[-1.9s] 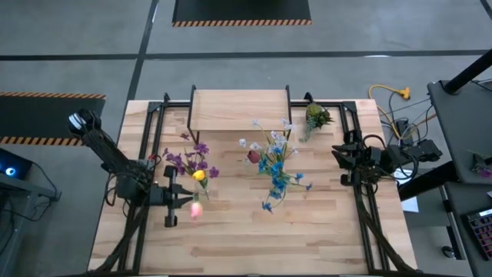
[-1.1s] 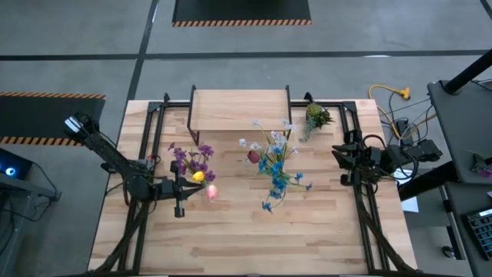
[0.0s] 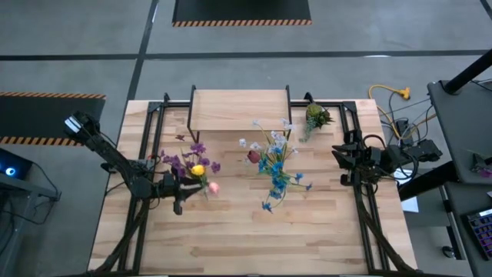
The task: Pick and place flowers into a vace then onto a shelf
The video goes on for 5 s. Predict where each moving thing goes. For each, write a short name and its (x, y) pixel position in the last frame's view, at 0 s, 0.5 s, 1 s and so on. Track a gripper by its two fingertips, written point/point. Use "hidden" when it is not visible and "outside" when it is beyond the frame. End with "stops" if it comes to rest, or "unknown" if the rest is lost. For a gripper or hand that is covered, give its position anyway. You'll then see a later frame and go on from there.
robot's left gripper: (202, 183)/(202, 188) (199, 184)/(198, 193) (196, 193)/(194, 203) (192, 194)/(193, 203) (192, 197)/(194, 205) (196, 197)/(200, 204) (197, 200)/(201, 207) (196, 193)/(204, 206) (197, 186)/(207, 199) (199, 180)/(209, 193) (200, 180)/(208, 190)

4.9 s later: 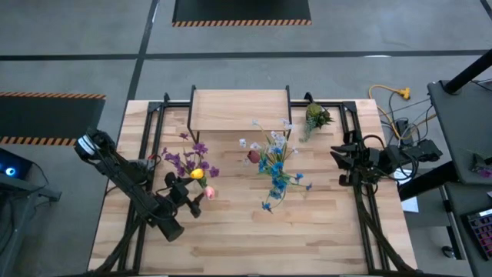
pink tulip: (208, 190) (204, 185) (197, 201) (201, 165) (203, 118) (214, 98) (208, 95) stops
glass vase with purple and yellow flowers: (192, 165) (189, 162) (185, 168) (192, 142) (191, 97) (192, 83) (188, 82) stops
robot's left gripper: (199, 179)/(208, 191) (202, 182)/(207, 189) (203, 168)/(210, 177) (205, 141)/(212, 149) (207, 108)/(215, 114) (203, 92)/(211, 97) (197, 90)/(205, 93) (197, 91)/(205, 94) (195, 90)/(209, 95) (194, 93)/(208, 99) (189, 107)/(202, 114)

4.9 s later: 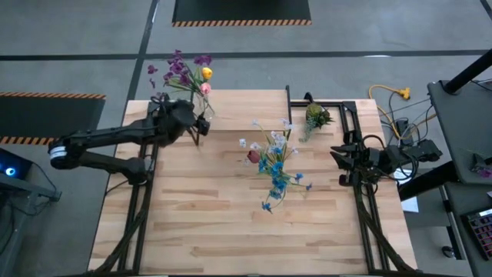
robot's left gripper: (189, 104)/(202, 110) (189, 123)/(201, 132) (204, 156)/(204, 170) (207, 154)/(207, 157) (198, 157)/(198, 157) stops
robot's right gripper: (331, 151)/(331, 148) (331, 151)/(331, 148) (329, 152)/(330, 149) (323, 158)/(323, 151) (312, 173)/(312, 159) (304, 181)/(303, 169) (297, 187)/(296, 172) (287, 188)/(288, 172) (277, 187)/(280, 171) (276, 185)/(279, 173) (277, 182)/(278, 176)

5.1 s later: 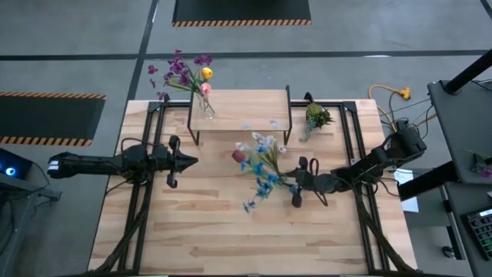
glass vase with blue and white flowers: (265, 165) (284, 143) (271, 105) (262, 90) (257, 83) stops
robot's right gripper: (277, 182)/(278, 176) (272, 160)/(274, 154) (257, 121)/(260, 116) (254, 103)/(257, 98) (250, 102)/(253, 98) (250, 103)/(254, 97) (248, 107)/(255, 97) (258, 112)/(265, 99) (279, 134)/(281, 119) (305, 154)/(305, 147) (311, 156)/(311, 156)

